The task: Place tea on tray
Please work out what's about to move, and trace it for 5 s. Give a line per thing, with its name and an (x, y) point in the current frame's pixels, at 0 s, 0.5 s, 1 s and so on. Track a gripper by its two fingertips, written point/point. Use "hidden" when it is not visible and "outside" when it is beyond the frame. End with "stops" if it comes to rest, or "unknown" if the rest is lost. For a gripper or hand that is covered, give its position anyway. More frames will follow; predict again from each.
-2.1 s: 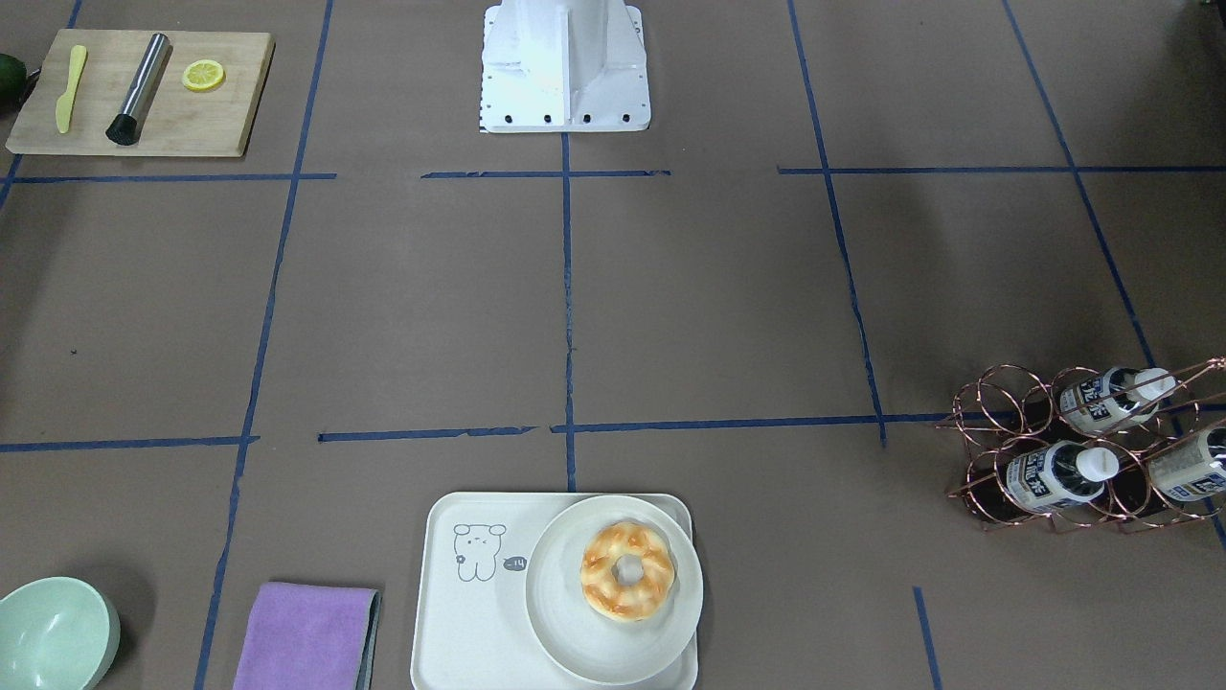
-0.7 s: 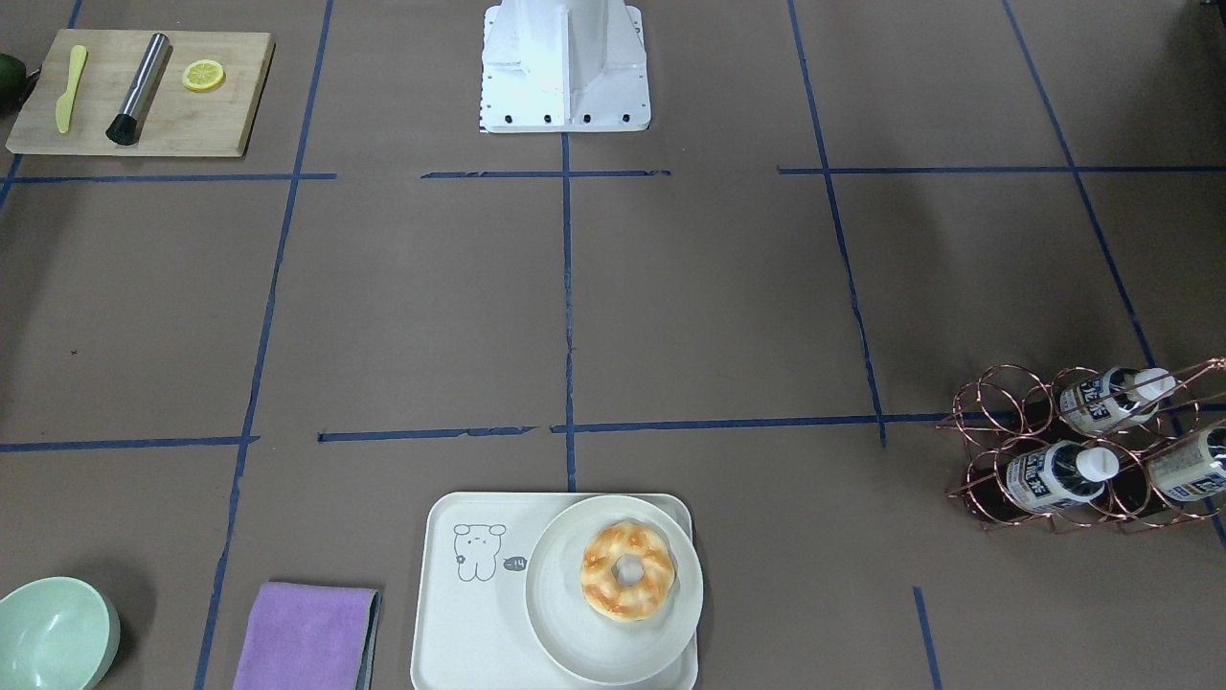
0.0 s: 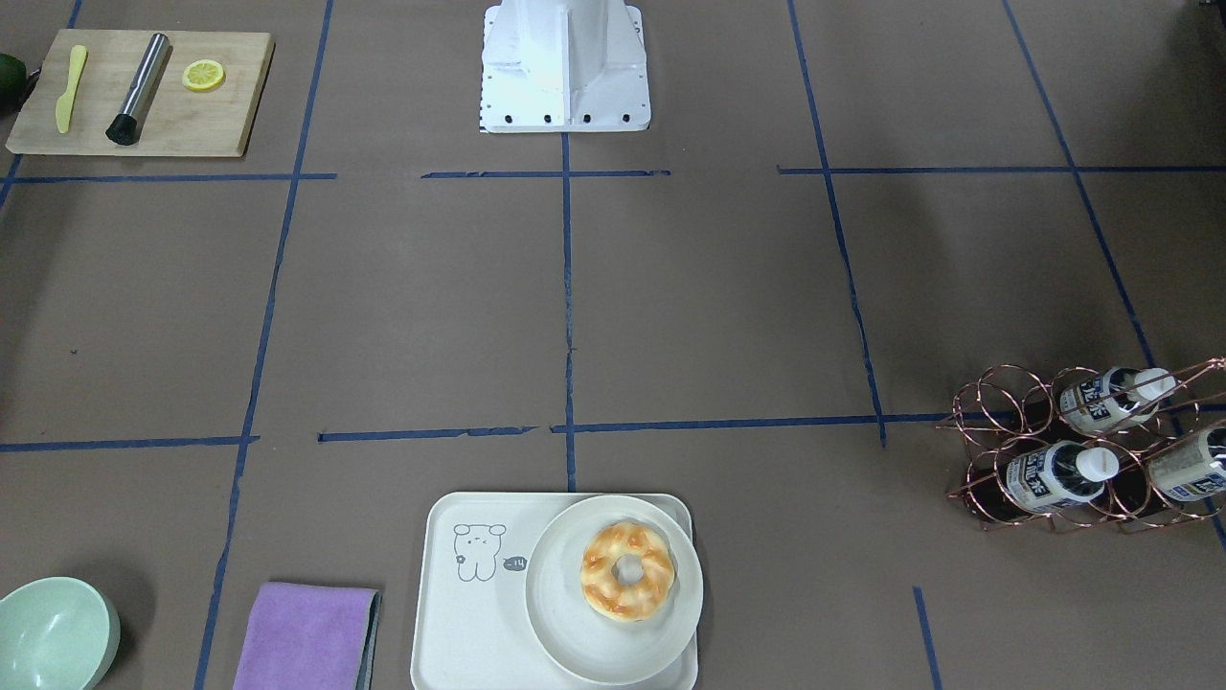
robot's left gripper: outside outside outside outside/(1166, 267) outside/(1156, 311) (1219, 345)/(1139, 343) (1204, 371)/(1126, 371) (1175, 381)/(1105, 379) stops

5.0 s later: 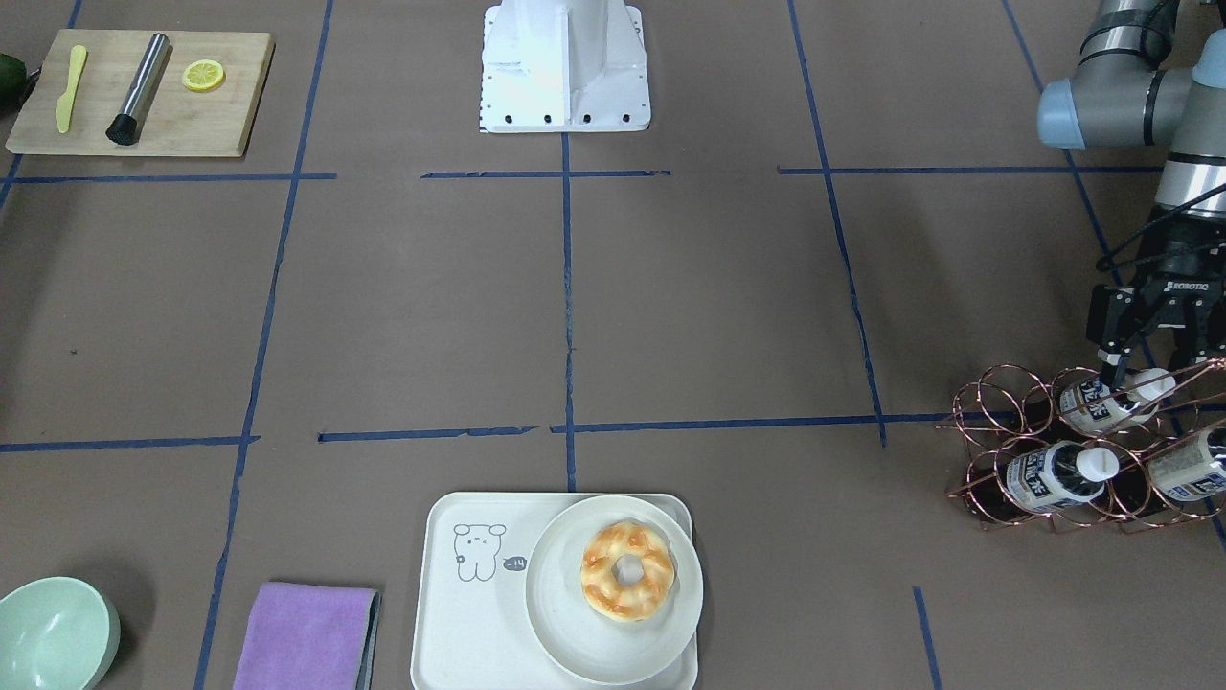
dark tea bottle with white cap: (1098, 402) (1098, 402) (1098, 402) (1103, 402) (1109, 402) (1123, 397) (1136, 373) (1148, 308) (1108, 256) (953, 227) (798, 217)
robot's left gripper: (1170, 388)/(1109, 386) (1176, 390)/(1116, 388) (1177, 393)/(1122, 392) (1174, 394)/(1127, 394) (1187, 396)/(1158, 396) (1206, 392)/(1176, 392) outside/(1222, 372) outside outside (1072, 187)/(1036, 183) (837, 193)/(803, 190)

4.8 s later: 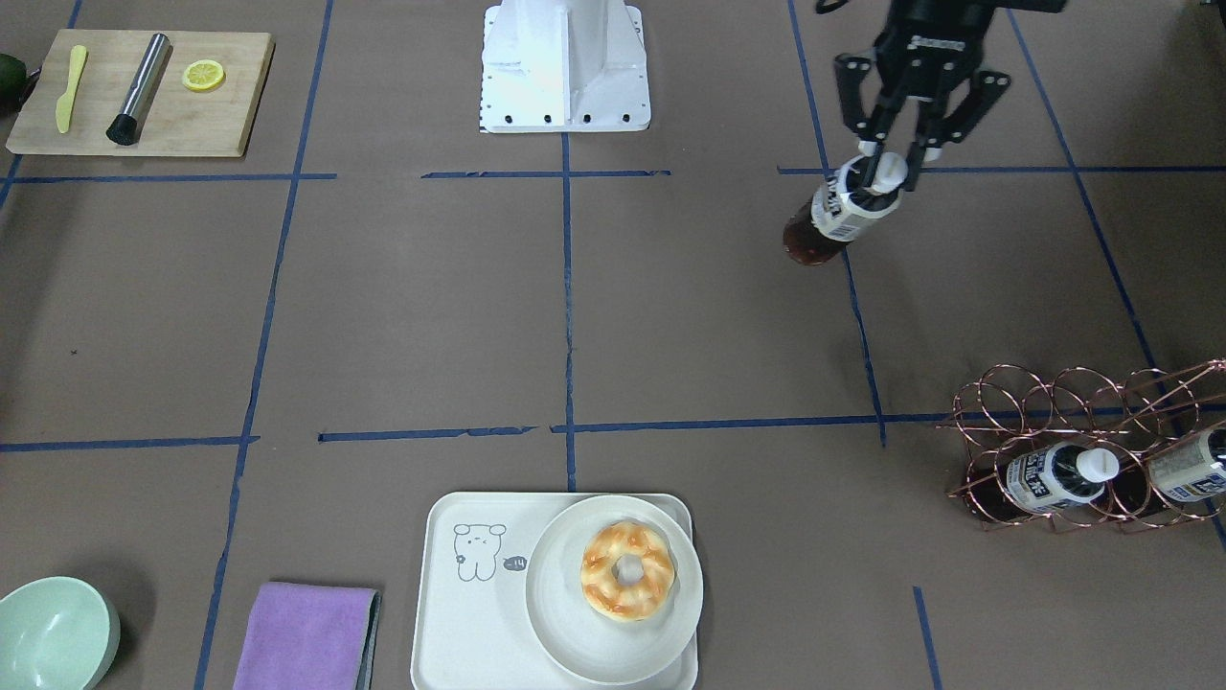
dark tea bottle with white cap: (841, 211) (715, 233) (626, 265) (586, 285) (564, 292) (556, 290) (562, 295) (570, 302) stops
robot's left gripper: (903, 190)/(869, 187) (750, 218)/(718, 216) (656, 256)/(625, 253) (606, 266)/(577, 263) (576, 268)/(547, 263) (574, 262)/(546, 256) (594, 271)/(565, 266) (598, 276)/(568, 271) (618, 260)/(538, 247) (630, 220)/(544, 200) (747, 212)/(662, 195)

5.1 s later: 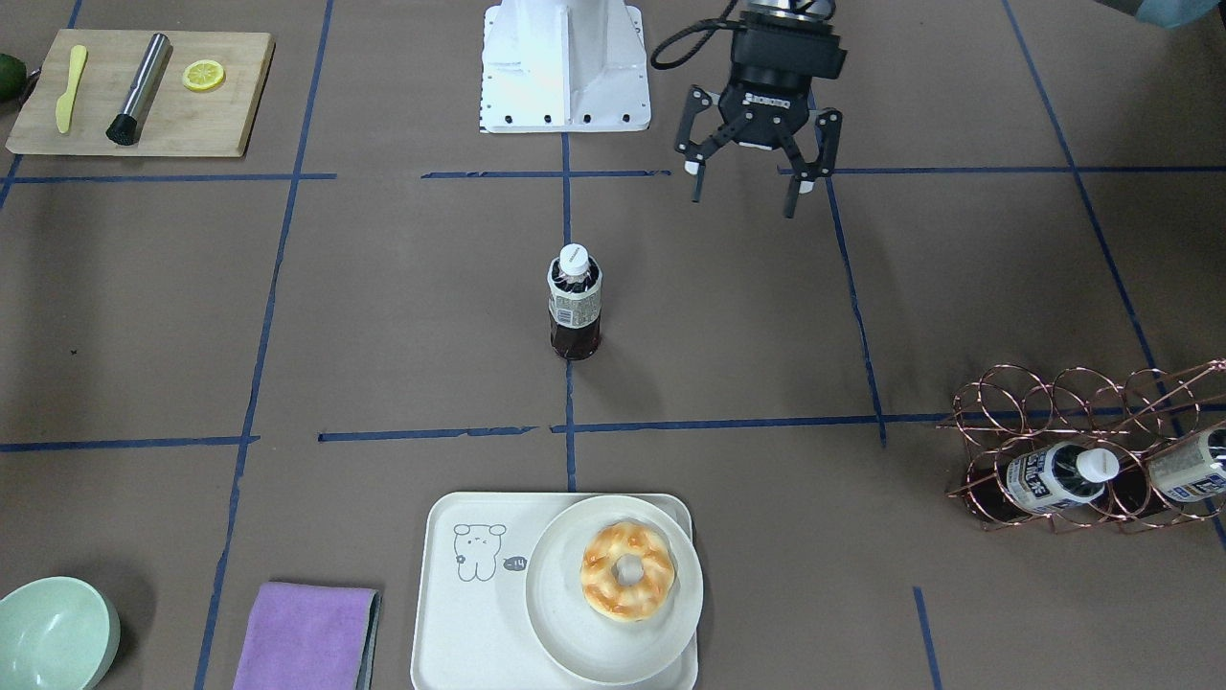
robot's left gripper: (784, 217)/(700, 202) (938, 236)/(854, 226) (1089, 241)/(1004, 231) outside/(1165, 231) outside/(1217, 224) outside stops
robot's right gripper: outside outside (187, 270)/(93, 285) (429, 240)/(336, 247) (562, 203)/(473, 208) (615, 227)/(529, 227) (606, 243)/(523, 242) (607, 257)/(533, 257) (606, 264)/(541, 264) (599, 270)/(551, 271) (590, 271)/(561, 272)

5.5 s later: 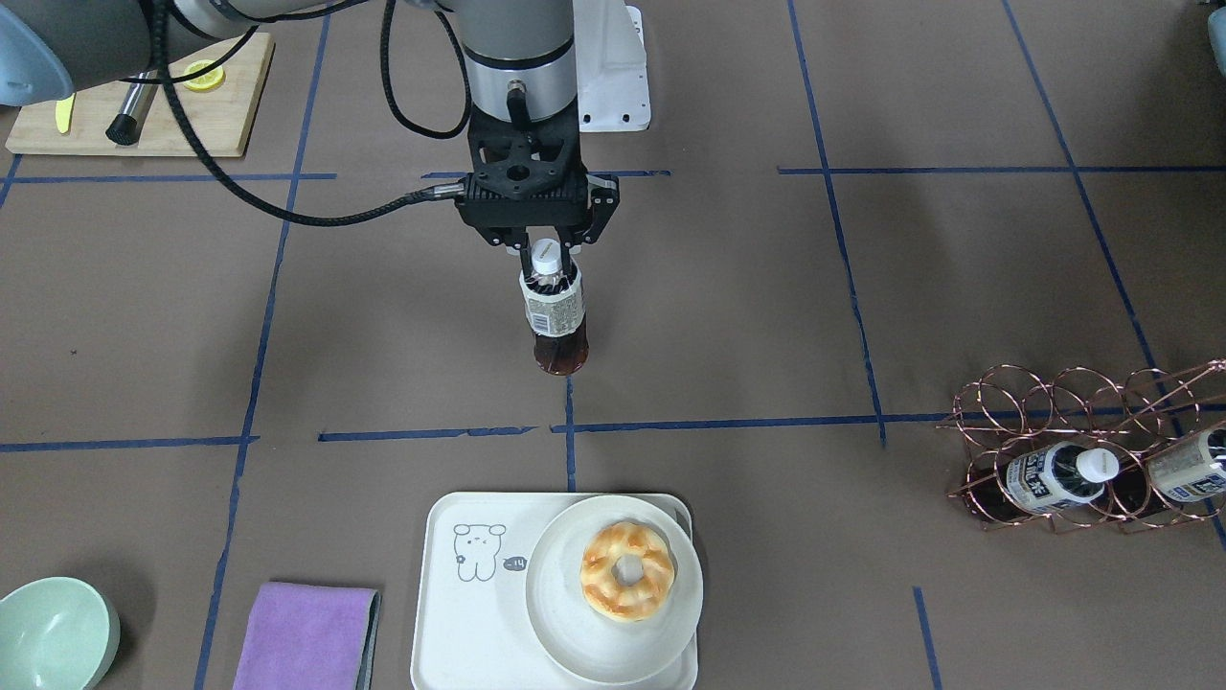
dark tea bottle with white cap: (554, 312) (474, 424) (461, 489) (458, 548) (458, 587) (465, 584) stops
robot's right gripper: (563, 271)/(531, 272) (475, 376)/(437, 377) (440, 508)/(402, 510) (443, 558)/(405, 560) (451, 568)/(414, 570) (462, 563)/(425, 566) (464, 563)/(419, 566) (493, 552)/(391, 563) (460, 456)/(354, 471) (292, 311)/(182, 331) (22, 267)/outside

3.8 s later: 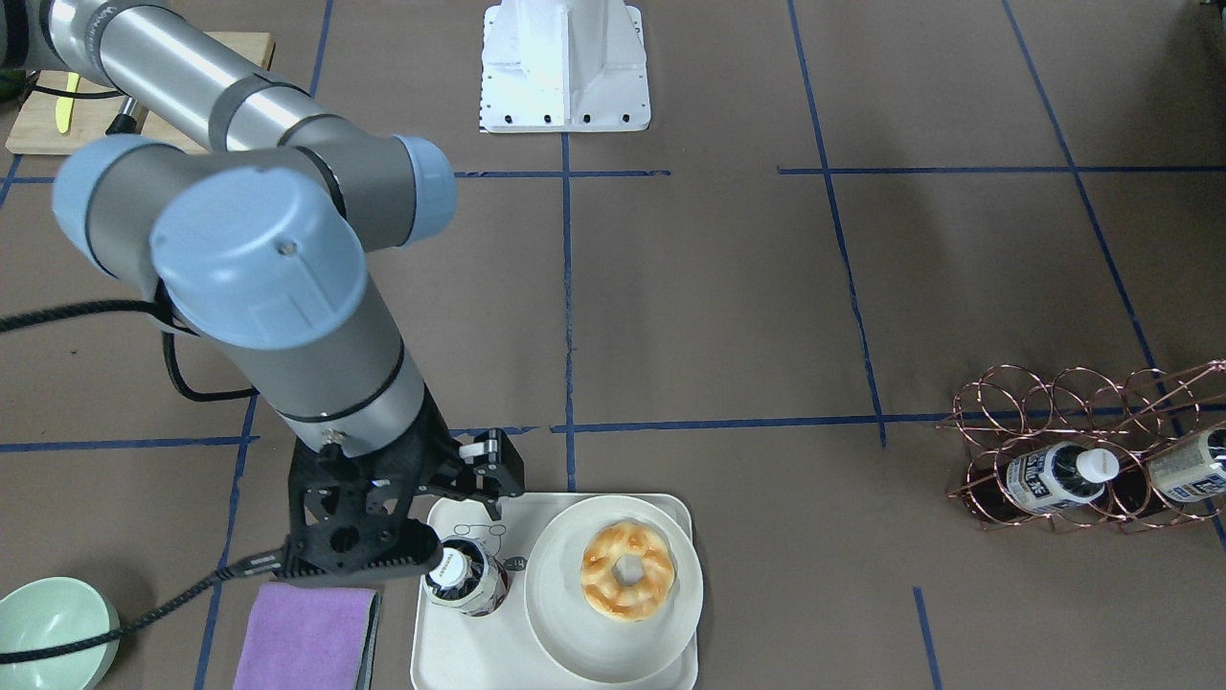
robot's right gripper: (493, 508)/(387, 523) (360, 344)/(252, 361) (115, 277)/(0, 304) outside outside outside outside outside outside outside outside

